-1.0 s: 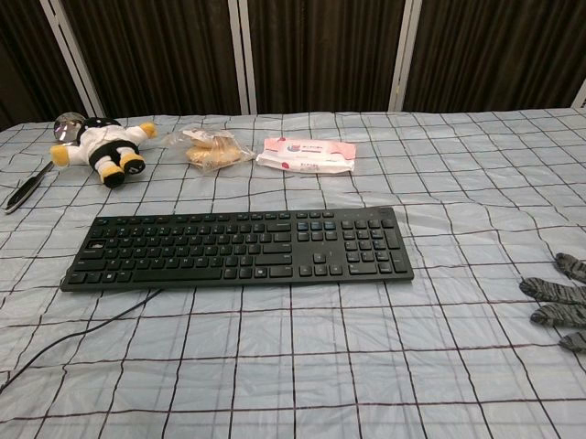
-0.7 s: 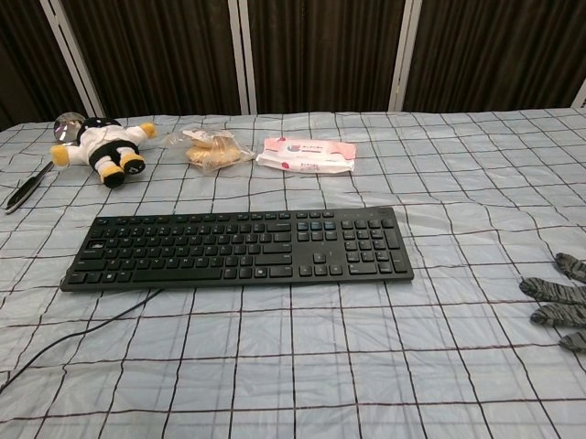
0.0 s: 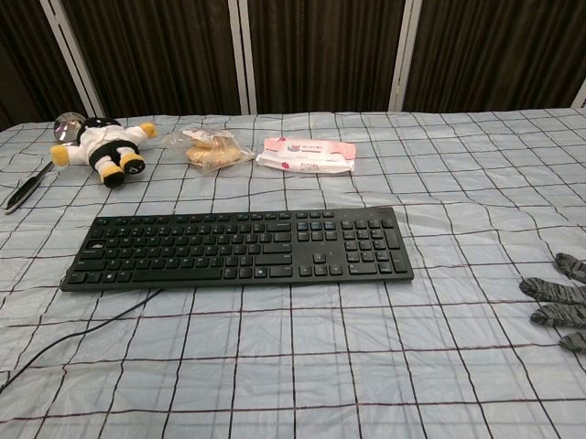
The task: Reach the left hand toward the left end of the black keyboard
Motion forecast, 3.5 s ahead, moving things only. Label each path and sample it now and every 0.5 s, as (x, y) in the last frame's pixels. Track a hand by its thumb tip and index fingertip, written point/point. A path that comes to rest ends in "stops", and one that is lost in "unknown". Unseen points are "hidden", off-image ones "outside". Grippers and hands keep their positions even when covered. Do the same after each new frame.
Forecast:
left robot hand: outside outside (0, 219)/(16, 175) (7, 241)/(75, 198) (34, 262)/(95, 224) (41, 271)/(99, 233) (45, 275)/(101, 235) (44, 276)/(101, 236)

